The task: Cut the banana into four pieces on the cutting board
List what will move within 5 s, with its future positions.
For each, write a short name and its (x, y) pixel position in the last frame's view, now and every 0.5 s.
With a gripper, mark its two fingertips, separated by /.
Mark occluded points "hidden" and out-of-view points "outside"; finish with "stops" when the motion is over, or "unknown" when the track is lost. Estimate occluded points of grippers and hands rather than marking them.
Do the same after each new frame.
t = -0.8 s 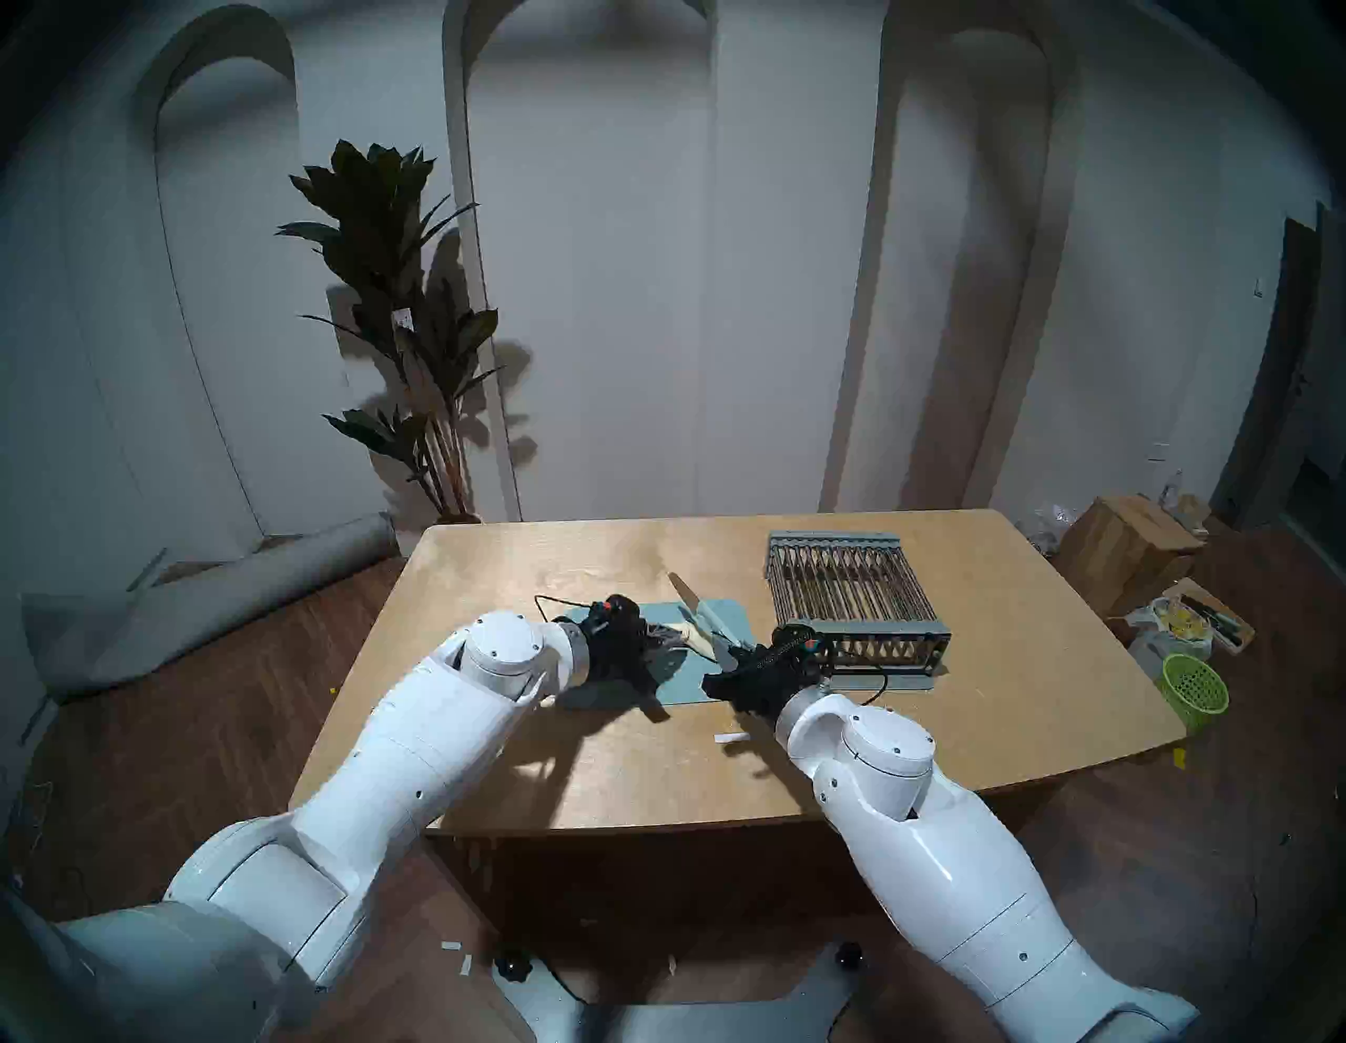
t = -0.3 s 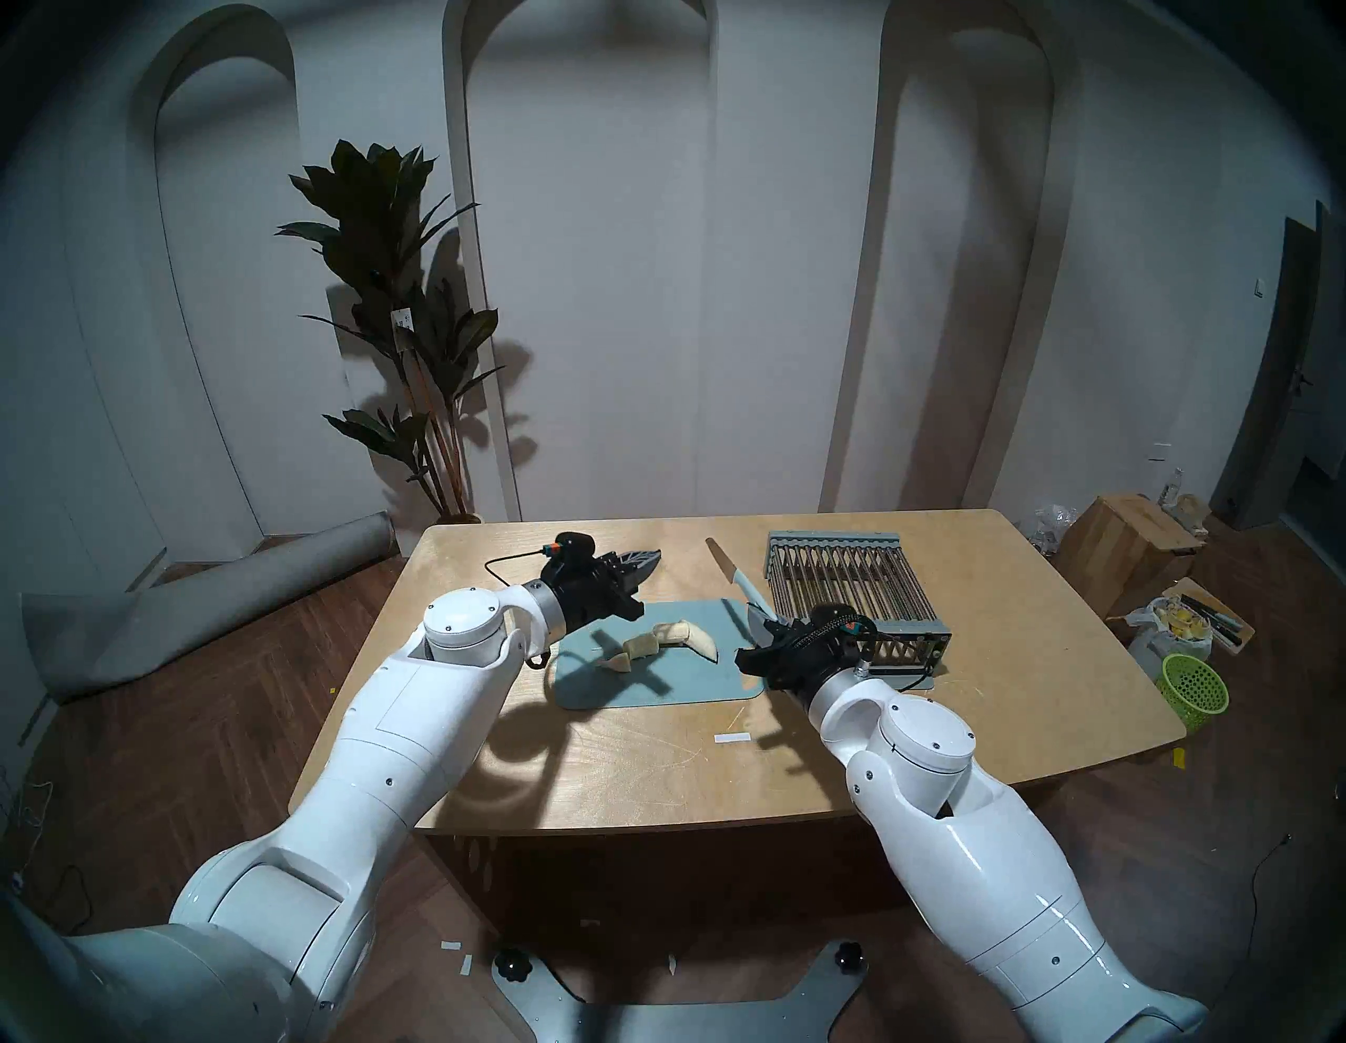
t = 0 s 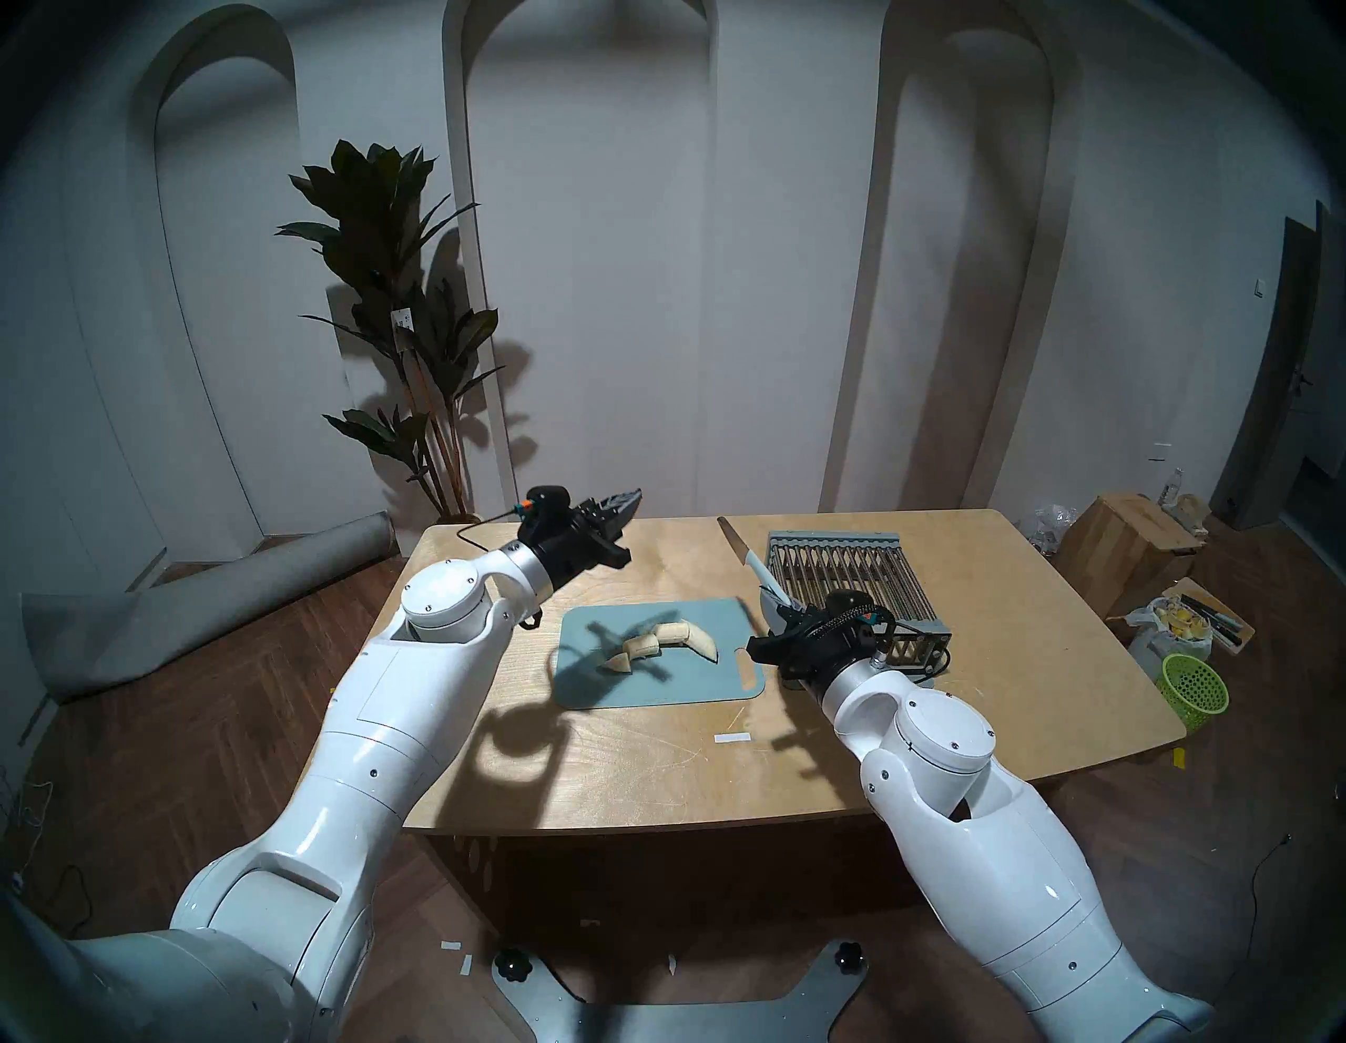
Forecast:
knife with light blue handle: (755, 561) (784, 500) (839, 463) (871, 497) (904, 531) (936, 566) (951, 578) (965, 591) (980, 603) (952, 595) (925, 585)
robot's left gripper: (631, 495)/(632, 496) (537, 479)/(539, 479) (471, 491)/(483, 492) (429, 507)/(492, 512) (410, 523)/(476, 527) (391, 516)/(457, 526) stops
robot's right gripper: (756, 592)/(755, 593) (787, 536)/(785, 536) (842, 500)/(840, 501) (901, 520)/(898, 521) (931, 582)/(929, 582) (949, 598)/(947, 599) (959, 600)/(957, 600) (981, 600)/(979, 601) (993, 632)/(991, 633) (961, 632)/(960, 633) (931, 612)/(929, 612)

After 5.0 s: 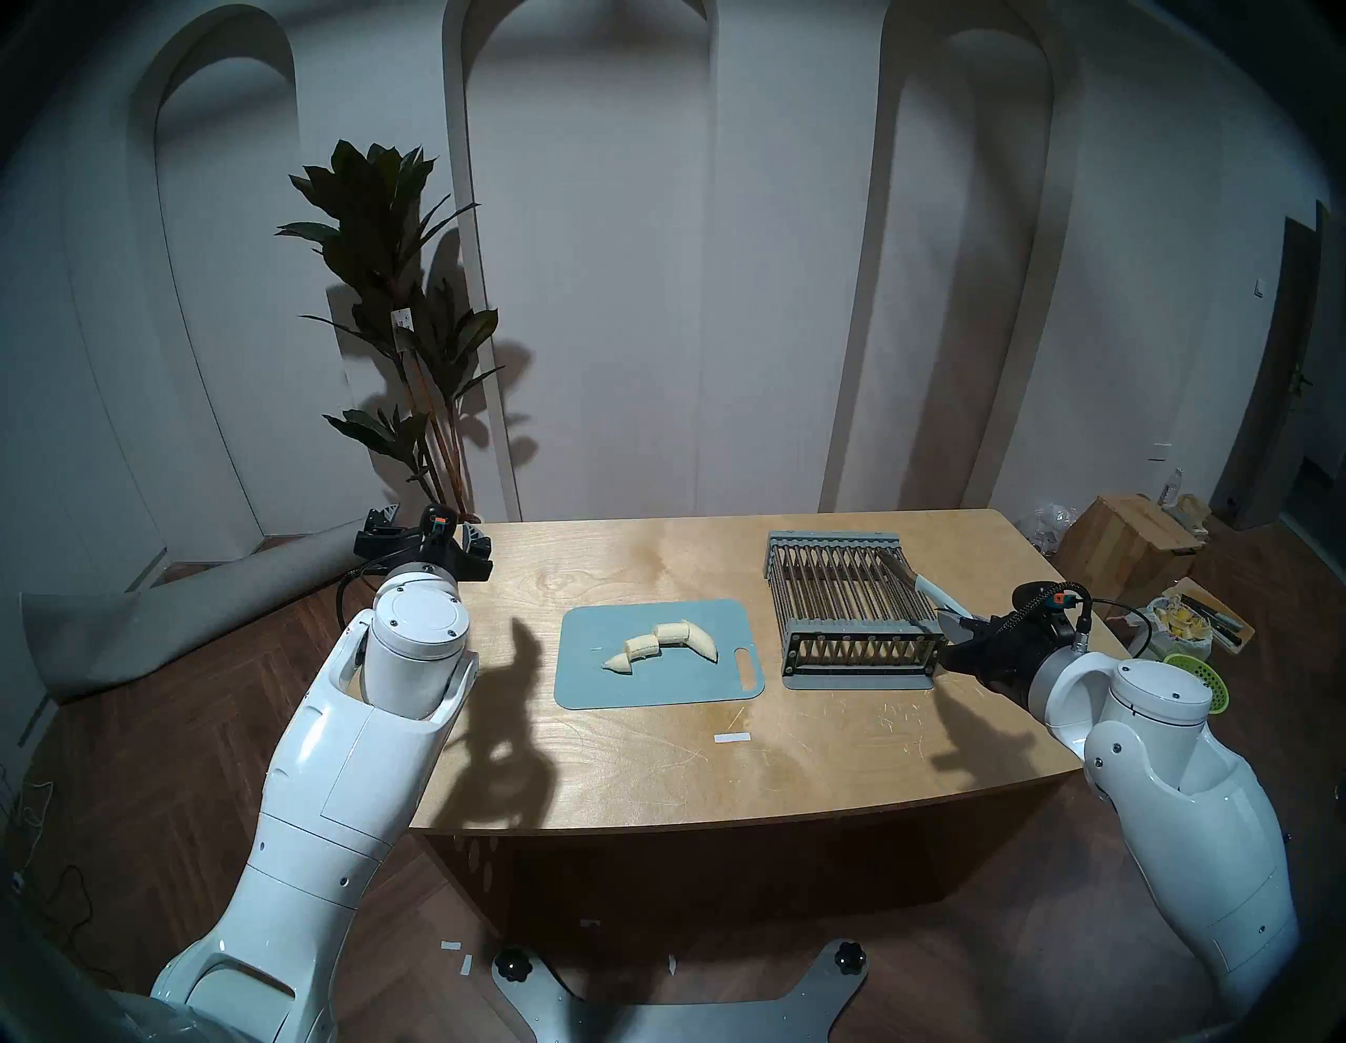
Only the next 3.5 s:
knife with light blue handle: (925, 585) (906, 582) (889, 579) (874, 574) (863, 573) (858, 575) stops
robot's right gripper: (931, 612)/(929, 612) (908, 605)/(906, 605) (891, 604)/(889, 604) (876, 596)/(874, 596) (855, 591)/(853, 591) (874, 553)/(821, 556) (909, 483)/(847, 493) (937, 502)/(871, 507)

